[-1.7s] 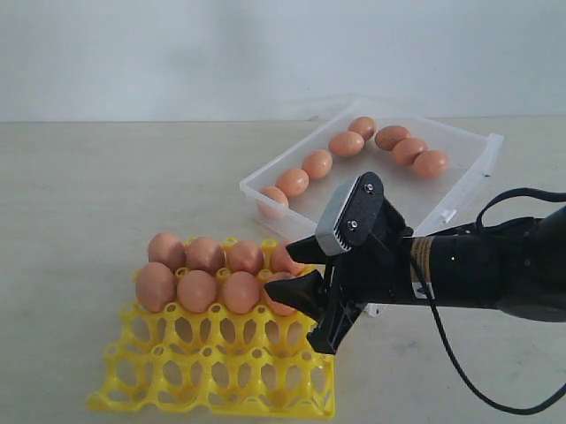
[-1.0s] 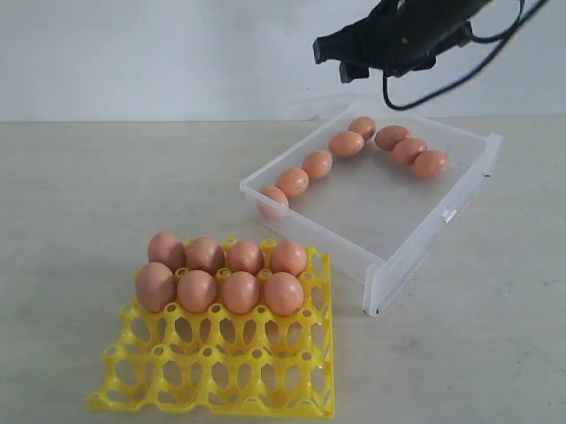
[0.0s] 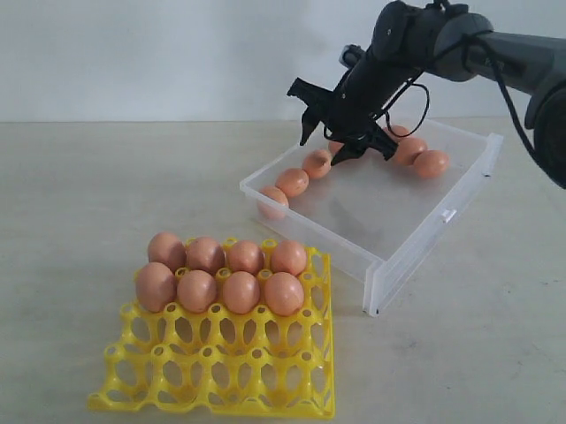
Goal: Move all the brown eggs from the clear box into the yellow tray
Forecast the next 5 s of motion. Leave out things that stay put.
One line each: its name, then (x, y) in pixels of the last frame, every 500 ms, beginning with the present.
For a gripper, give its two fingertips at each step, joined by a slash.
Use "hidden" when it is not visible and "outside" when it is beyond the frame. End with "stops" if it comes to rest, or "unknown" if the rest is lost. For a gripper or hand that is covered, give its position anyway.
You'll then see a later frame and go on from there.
brown egg: (317, 164) (316, 164) (315, 164) (319, 152) (327, 131) (335, 111) (246, 211) (109, 289) (108, 297) (112, 310) (119, 313)
robot's right gripper: (303, 142)/(331, 160) (304, 141)/(328, 162) (306, 155)/(325, 173) (321, 155)/(346, 166) (327, 59)/(358, 62) (307, 76)/(337, 71) (209, 201)/(228, 181) (77, 311)/(89, 270) (92, 319)/(109, 285) (97, 330)/(113, 296) (104, 334)/(120, 301)

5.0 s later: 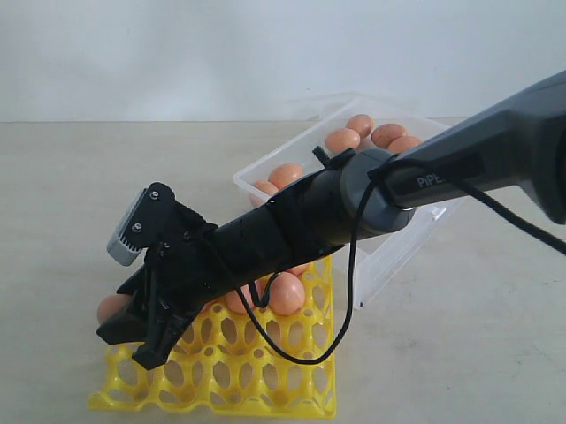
brown egg: (119, 313) hidden hidden (142, 329) stops
robot's right gripper: (104, 334)/(120, 301) (104, 335)/(121, 300) (96, 346)/(118, 298) (76, 295)/(104, 248) (235, 58)/(235, 58) (470, 46)/(471, 46) outside outside (404, 26)/(404, 26) (379, 91)/(379, 91) (299, 158)/(299, 158)

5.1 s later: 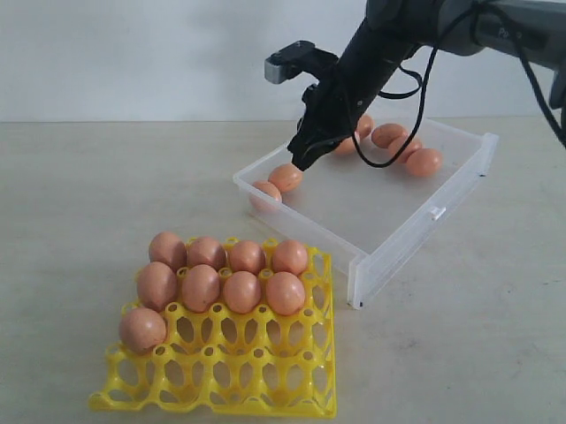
brown egg: (285, 178) (285, 178) (283, 175) (280, 172) (284, 175) (288, 180) (291, 183) (280, 176) (278, 173) (288, 175) (302, 167)
clear plastic box: (365, 195) (365, 195) (363, 192) (359, 189) stops
robot's right gripper: (298, 164)/(299, 164) (263, 169)/(284, 156) (256, 176)/(279, 166) (287, 183)/(309, 169) (274, 152)/(298, 140) (272, 178)/(296, 164) (287, 189)/(300, 166) (290, 199)/(295, 172) (270, 182)/(280, 156) (270, 185)/(283, 168) (284, 174)/(305, 162)

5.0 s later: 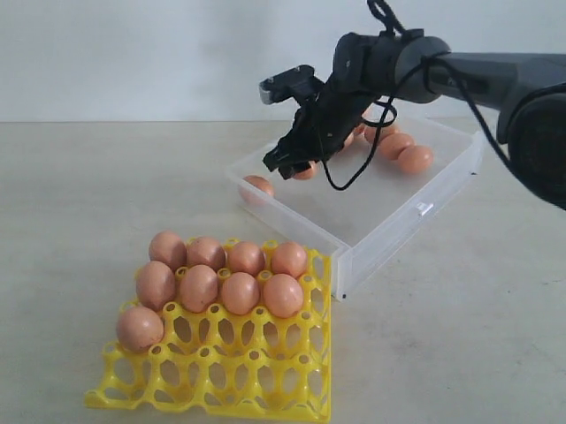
brown egg: (302, 167) hidden (422, 75) (203, 222) (154, 323) hidden (164, 302) hidden (190, 330) stops
robot's right gripper: (284, 174)/(305, 162) (379, 134)/(413, 129) (403, 58)/(431, 73) (174, 245)/(190, 237) (163, 337)/(191, 308) (138, 307)/(167, 282) (144, 315)/(171, 289) (144, 336)/(178, 293) (207, 188)/(248, 151) (337, 150)/(374, 145) (312, 90)/(343, 85)

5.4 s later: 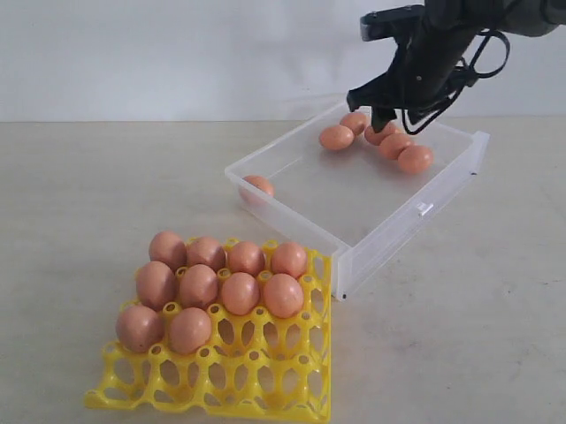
brown egg: (415, 159) (415, 159) (415, 159) (415, 159) (415, 159) (415, 160) (417, 163) (417, 169) (419, 175) (396, 185) (384, 181)
robot's right gripper: (377, 126)/(410, 119) (383, 127)/(412, 130) (376, 142)/(393, 125) (392, 148)/(396, 121) (408, 164)/(407, 136) (406, 171)/(405, 144) (412, 169)/(415, 146) (386, 156)/(387, 156) (383, 171)/(404, 150) (383, 166)/(424, 158) (368, 174)/(406, 168)

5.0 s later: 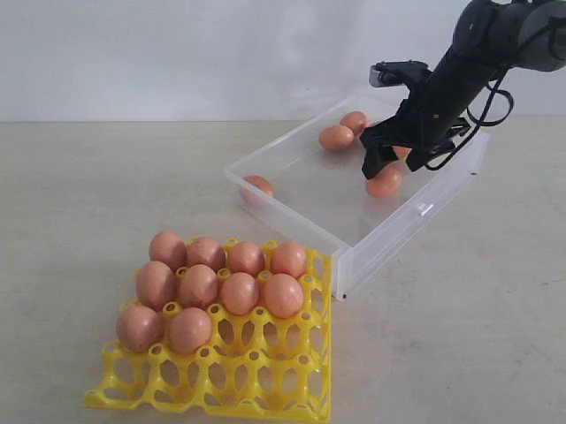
brown egg: (384, 181) (371, 168) (357, 155) (352, 150) (347, 152) (341, 154) (342, 154) (344, 141) (414, 122) hidden hidden
robot's right gripper: (368, 174)/(406, 168) (366, 183)/(400, 176) (344, 167)/(364, 147) (322, 114)/(351, 93) (337, 147)/(351, 114) (343, 172)/(351, 138) (343, 169)/(349, 144) (324, 150)/(344, 138) (402, 137)/(435, 129) outside/(548, 14) outside

